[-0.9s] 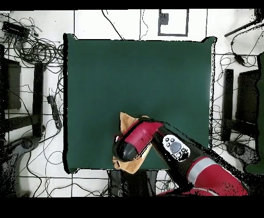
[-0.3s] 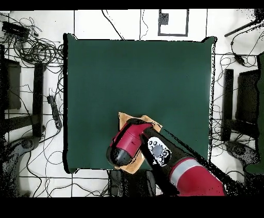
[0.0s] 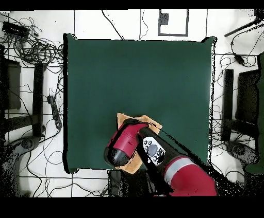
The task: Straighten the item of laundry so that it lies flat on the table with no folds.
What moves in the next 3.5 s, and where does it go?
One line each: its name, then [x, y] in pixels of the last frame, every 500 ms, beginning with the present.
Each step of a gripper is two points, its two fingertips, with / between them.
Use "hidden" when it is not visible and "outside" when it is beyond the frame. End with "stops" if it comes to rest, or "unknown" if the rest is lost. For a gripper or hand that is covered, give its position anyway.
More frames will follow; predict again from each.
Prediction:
orange towel: [134, 142] [133, 141] [133, 141] [132, 141] [131, 140] [129, 139] [127, 137] [126, 135]
gripper: [126, 136]/[126, 136] [123, 134]/[123, 134] [123, 134]/[123, 134] [123, 134]/[123, 134] [120, 131]/[120, 131] [115, 128]/[115, 128] [111, 123]/[111, 123] [111, 119]/[111, 119]

